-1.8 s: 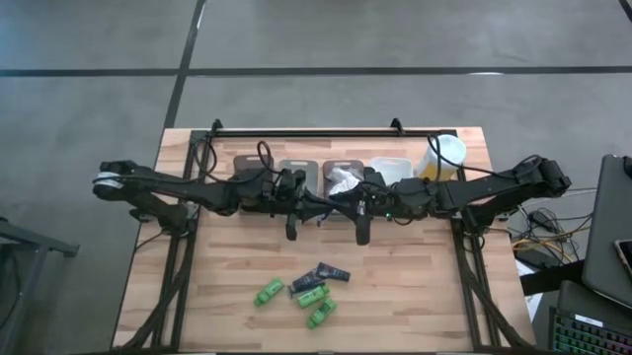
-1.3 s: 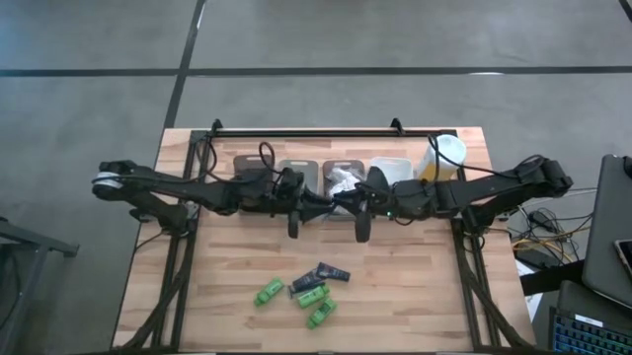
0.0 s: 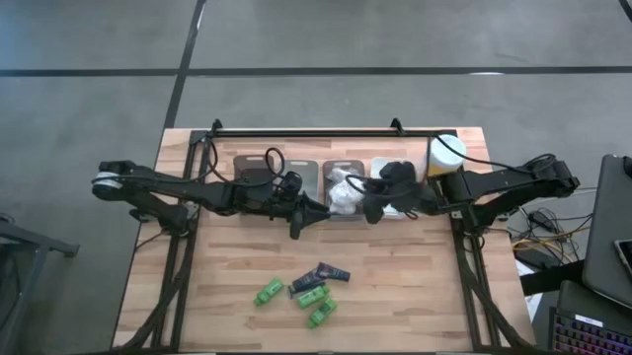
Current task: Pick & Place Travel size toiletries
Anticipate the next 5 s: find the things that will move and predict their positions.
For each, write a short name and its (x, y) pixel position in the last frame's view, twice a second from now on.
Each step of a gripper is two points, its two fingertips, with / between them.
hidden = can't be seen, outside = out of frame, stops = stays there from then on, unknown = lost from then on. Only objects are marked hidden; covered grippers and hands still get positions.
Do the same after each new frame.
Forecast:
dark disposable razor: (380, 196) (395, 199) (396, 198) (396, 198) (396, 198) hidden hidden hidden hidden hidden (396, 198)
robot's left gripper: (328, 208)/(330, 214) (328, 208)/(330, 214) (328, 209)/(329, 214) (328, 207)/(330, 212) (296, 242)/(299, 247) (261, 281)/(261, 289) (265, 308)/(267, 315) (265, 293)/(272, 310) (266, 279)/(273, 299) (265, 287)/(268, 298) (276, 258)/(279, 267)
robot's right gripper: (364, 184)/(365, 183) (389, 175)/(390, 174) (386, 180)/(396, 178) (373, 193)/(386, 186) (372, 212)/(386, 202) (371, 213)/(386, 203) (373, 216)/(385, 207) (373, 218)/(385, 206) (373, 220)/(388, 206) (373, 220)/(388, 206) (348, 230)/(357, 219)

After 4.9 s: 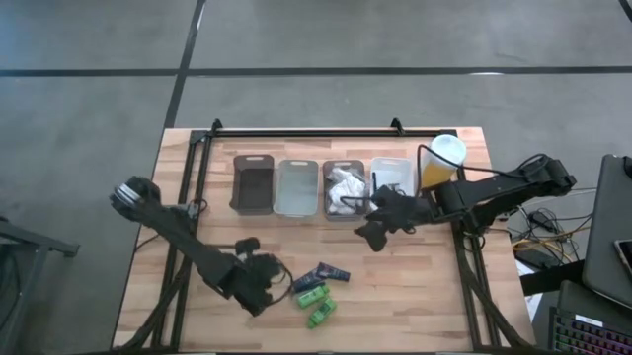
green bottle: hidden (295, 219) (303, 232) (290, 220) (307, 219) (297, 181) (307, 201) stops
robot's left gripper: (270, 267)/(272, 276) (289, 218)/(293, 225) (305, 229)/(307, 238) (290, 218)/(294, 224) (308, 219)/(311, 226) (292, 178)/(299, 179) (291, 189)/(305, 190) (296, 215)/(302, 229) (295, 263)/(298, 281) (296, 269)/(300, 285) (299, 267)/(300, 280)
robot's right gripper: (355, 231)/(365, 219) (330, 233)/(338, 224) (320, 230)/(329, 221) (322, 230)/(331, 222) (321, 229)/(331, 221) (321, 228)/(331, 220) (327, 227)/(337, 219) (332, 227)/(343, 217) (342, 235)/(353, 223) (349, 248)/(360, 234) (348, 246)/(360, 231)

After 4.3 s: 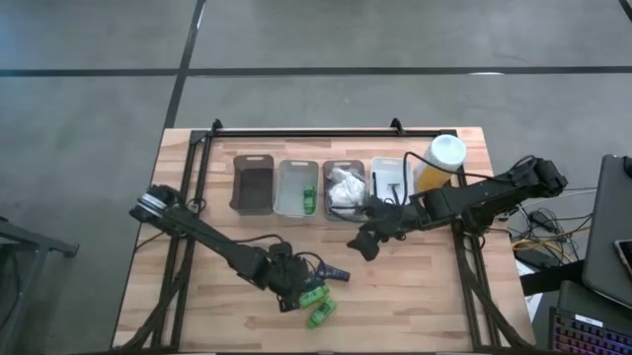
dark blue tube: (307, 280) (307, 275) (307, 270) (276, 224) (254, 195) (253, 195) (255, 196) (256, 197) (256, 197) (256, 197) hidden
robot's left gripper: (298, 271)/(301, 289) (296, 267)/(298, 280) (298, 268)/(298, 276) (281, 239)/(286, 245) (248, 189)/(255, 190) (260, 191)/(277, 194) (311, 220)/(315, 244) (340, 256)/(332, 276) (345, 268)/(336, 285) (335, 268)/(335, 270) (280, 184)/(282, 186)
robot's right gripper: (348, 245)/(359, 231) (348, 247)/(360, 232) (348, 245)/(360, 231) (352, 220)/(365, 208) (355, 209)/(369, 199) (355, 214)/(370, 203) (361, 226)/(374, 213) (372, 253)/(385, 238) (380, 259)/(394, 243) (383, 259)/(396, 243) (383, 238)/(396, 224)

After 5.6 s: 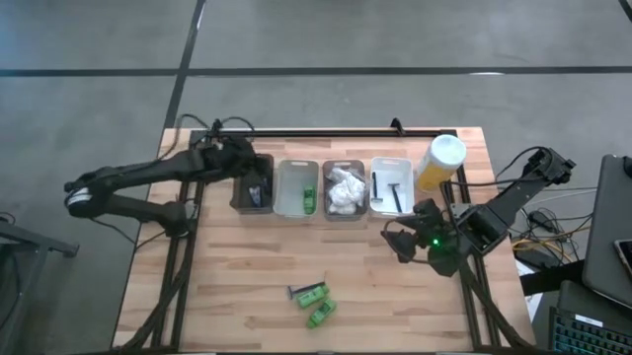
dark disposable razor: (305, 289) (305, 289) (305, 289) (305, 289) (305, 289) (307, 287) (308, 287) (331, 245) (340, 206) (345, 204) (352, 201)
robot's left gripper: (251, 159)/(265, 159) (291, 220)/(298, 236) (310, 266)/(314, 281) (305, 277)/(308, 292) (306, 278)/(309, 293) (300, 278)/(303, 292) (303, 283)/(303, 285) (326, 245)/(327, 247) (339, 207)/(339, 209) (342, 200)/(341, 201) (348, 202)/(348, 203)
robot's right gripper: (382, 233)/(396, 221) (380, 249)/(393, 230) (379, 262)/(390, 242) (381, 267)/(392, 248) (382, 267)/(393, 247) (382, 267)/(393, 247) (381, 267)/(392, 247) (376, 253)/(387, 232) (358, 210)/(371, 188) (350, 209)/(359, 187) (347, 207)/(354, 191)

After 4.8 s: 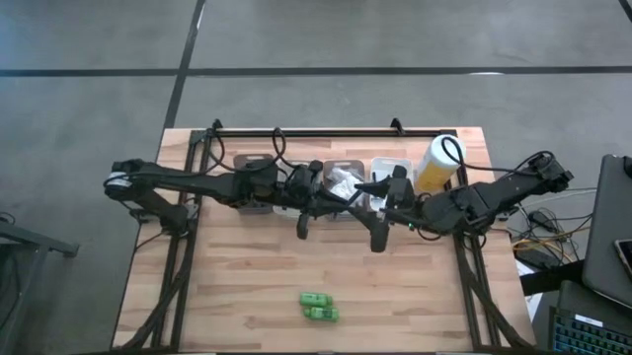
dark disposable razor: (348, 203) (359, 198) (370, 193) (381, 187) (387, 194) hidden hidden hidden (381, 190) stops
robot's left gripper: (347, 203)/(347, 205) (348, 202)/(348, 204) (346, 190)/(346, 205) (320, 193)/(326, 211) (314, 197)/(320, 216) (314, 197)/(318, 217) (304, 201)/(309, 220) (303, 220)/(306, 239) (297, 256)/(298, 277) (302, 283)/(301, 304) (305, 286)/(305, 307)
robot's right gripper: (347, 207)/(355, 187) (348, 199)/(351, 192) (357, 188)/(358, 187) (390, 177)/(392, 177) (387, 189)/(389, 189) (384, 188)/(394, 187) (366, 185)/(380, 179) (358, 216)/(370, 204) (355, 243)/(365, 228) (357, 263)/(364, 250) (361, 278)/(370, 261)

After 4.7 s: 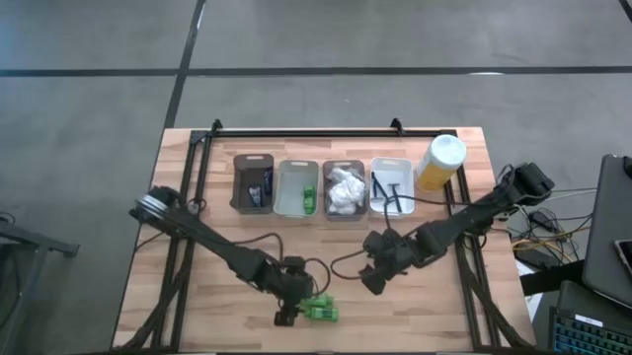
green bottle: (316, 300) (317, 300) (318, 301) (305, 242) (297, 193) (297, 180) (297, 186) stops
robot's left gripper: (307, 291)/(304, 312) (308, 284)/(308, 305) (311, 289)/(310, 304) (313, 264)/(316, 274) (291, 180)/(299, 182) (292, 185)/(303, 185) (311, 226)/(315, 239) (298, 282)/(299, 298) (289, 281)/(291, 297) (283, 256)/(283, 273) (271, 234)/(270, 252)
robot's right gripper: (359, 272)/(367, 257) (361, 277)/(370, 260) (361, 276)/(369, 258) (366, 245)/(374, 232) (371, 213)/(383, 203) (368, 219)/(381, 208) (369, 232)/(379, 217) (372, 270)/(375, 252) (353, 296)/(354, 280) (335, 302)/(342, 291) (334, 302)/(345, 292)

